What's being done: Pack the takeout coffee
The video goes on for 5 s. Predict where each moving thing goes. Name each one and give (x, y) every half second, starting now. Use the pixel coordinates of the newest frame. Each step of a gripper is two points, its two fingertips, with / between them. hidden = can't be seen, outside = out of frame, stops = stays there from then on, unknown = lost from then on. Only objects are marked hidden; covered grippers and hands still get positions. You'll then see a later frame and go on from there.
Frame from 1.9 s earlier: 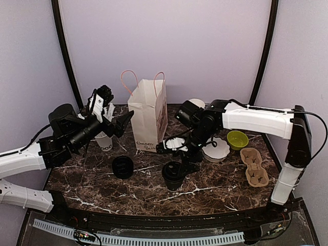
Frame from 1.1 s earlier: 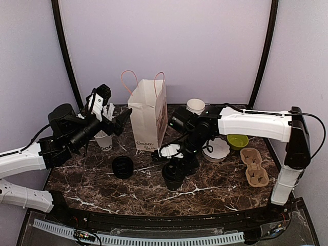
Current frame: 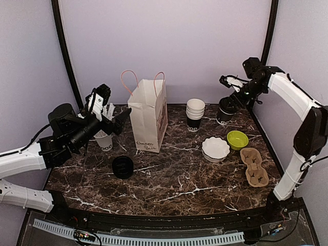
black lidded coffee cup: (226, 111) (230, 119) (230, 122) stops
black paper cup with white interior: (195, 110) (195, 110) (195, 110) (195, 110) (195, 110) (196, 110) (197, 109) (198, 107) (201, 103) (202, 98) (198, 104)
robot's right gripper: (226, 108)/(233, 101) (228, 114)/(236, 109) (225, 109)/(237, 104) (199, 101)/(204, 95) (192, 110)/(195, 106) (193, 109)/(194, 107) (193, 110)/(195, 107) (195, 106)/(196, 106) (197, 101)/(197, 101) (199, 98)/(199, 98) (207, 81)/(207, 80)

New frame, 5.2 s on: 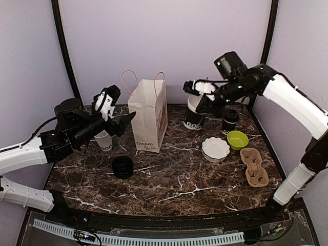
black paper cup with white interior: (195, 113) (176, 163) (177, 167) stops
black plastic lid: (122, 166) (122, 166) (122, 166) (122, 166) (122, 166) (122, 166) (122, 166) (131, 149) (148, 112) (158, 92) (165, 93)
robot's left gripper: (117, 97)/(135, 113) (112, 109)/(124, 118) (114, 139)/(123, 145) (125, 160)/(131, 166) (127, 170)/(134, 177) (127, 172)/(131, 175) (130, 171)/(131, 173) (134, 162)/(134, 162) (154, 120)/(155, 121) (162, 94)/(163, 95) (170, 100)/(171, 101)
robot's right gripper: (197, 111)/(197, 111) (177, 163)/(177, 162) (177, 174)/(176, 171) (184, 159)/(181, 149) (190, 145)/(190, 135) (190, 145)/(190, 135) (191, 146)/(191, 136) (191, 145)/(191, 135) (197, 95)/(203, 88) (184, 94)/(177, 102) (180, 90)/(169, 101)

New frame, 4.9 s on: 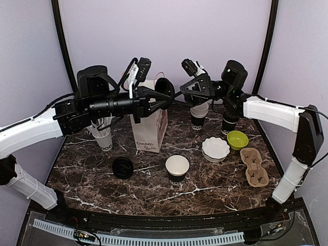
black plastic lid: (165, 93) (166, 96) (167, 98) (167, 97) (166, 99) (165, 106) (162, 101) (160, 110) (157, 149) (155, 170) (155, 170)
robot's left gripper: (169, 99)/(170, 100) (172, 103)/(173, 104) (173, 104)/(174, 105) (172, 101)/(173, 102) (171, 100)/(173, 102) (170, 100)/(173, 103) (169, 101)/(175, 109) (163, 99)/(170, 104) (162, 100)/(167, 102) (148, 131)/(155, 138) (150, 170)/(154, 177)
robot's right gripper: (181, 90)/(170, 100) (177, 91)/(167, 100) (176, 92)/(167, 100) (176, 92)/(168, 99) (175, 94)/(169, 100) (173, 95)/(169, 98) (172, 95)/(168, 98) (170, 95)/(167, 99) (169, 96)/(167, 99) (195, 87)/(192, 90) (200, 84)/(203, 83)

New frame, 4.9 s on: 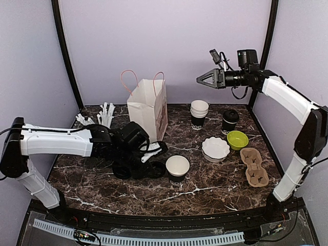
black paper cup with white interior: (177, 169) (177, 169) (177, 169) (178, 172) (176, 172) (176, 167) (186, 152) (192, 145) (193, 145) (193, 148) (192, 155)
robot's left gripper: (150, 168)/(154, 175) (154, 175)/(156, 182) (156, 176)/(157, 180) (157, 174)/(157, 176) (152, 174)/(152, 179) (158, 167)/(159, 173) (160, 154)/(165, 166) (157, 136)/(170, 148) (158, 136)/(170, 147) (156, 139)/(168, 149) (156, 140)/(168, 150)
robot's right gripper: (197, 80)/(200, 81) (203, 92)/(208, 90) (203, 93)/(208, 91) (203, 93)/(208, 91) (203, 93)/(208, 91) (203, 93)/(208, 91) (200, 115)/(202, 109) (191, 143)/(201, 133) (187, 132)/(194, 123) (191, 136)/(194, 131) (194, 143)/(195, 140)

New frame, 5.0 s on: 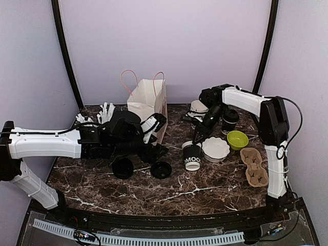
black paper cup with white interior: (192, 156) (193, 160) (191, 164) (191, 158) (193, 164) (193, 168) stops
black plastic lid: (161, 170) (161, 170) (161, 170) (161, 170) (161, 170) (161, 170) (161, 170) (161, 170) (161, 161) (164, 119) (164, 98)
robot's left gripper: (156, 140)/(168, 150) (156, 142)/(167, 153) (156, 143)/(167, 154) (151, 145)/(162, 156) (140, 153)/(150, 164) (145, 161)/(152, 172) (158, 169)/(162, 180) (161, 174)/(163, 182) (160, 176)/(161, 178) (169, 131)/(171, 133) (168, 106)/(169, 108)
robot's right gripper: (194, 144)/(196, 141) (195, 150)/(197, 147) (195, 156)/(195, 155) (195, 148)/(195, 148) (193, 165)/(193, 164) (193, 170)/(191, 161) (207, 145)/(206, 136) (208, 144)/(208, 135) (208, 144)/(207, 136) (201, 107)/(208, 97) (187, 91)/(186, 93)

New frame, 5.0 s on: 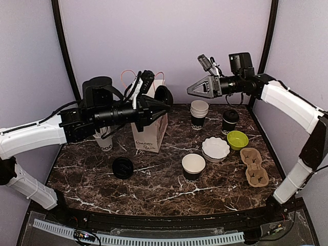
black plastic lid: (163, 98) (165, 97) (167, 99) (167, 100) (167, 101) (172, 104) (181, 102) (189, 133) (195, 155) (196, 159) (196, 161)
robot's left gripper: (168, 106)/(169, 108) (169, 106)/(171, 108) (170, 107)/(172, 109) (171, 106)/(172, 109) (172, 108)/(174, 112) (160, 107)/(167, 118) (145, 109)/(154, 121) (141, 111)/(150, 123) (138, 108)/(148, 120) (137, 111)/(146, 123) (138, 113)/(147, 125)
robot's right gripper: (188, 91)/(188, 93) (176, 96)/(170, 104) (176, 93)/(167, 103) (174, 95)/(166, 105) (173, 98)/(166, 106) (177, 99)/(171, 106) (181, 103)/(183, 99) (196, 150)/(195, 136) (197, 162)/(194, 147) (198, 164)/(194, 150) (197, 167)/(194, 151)

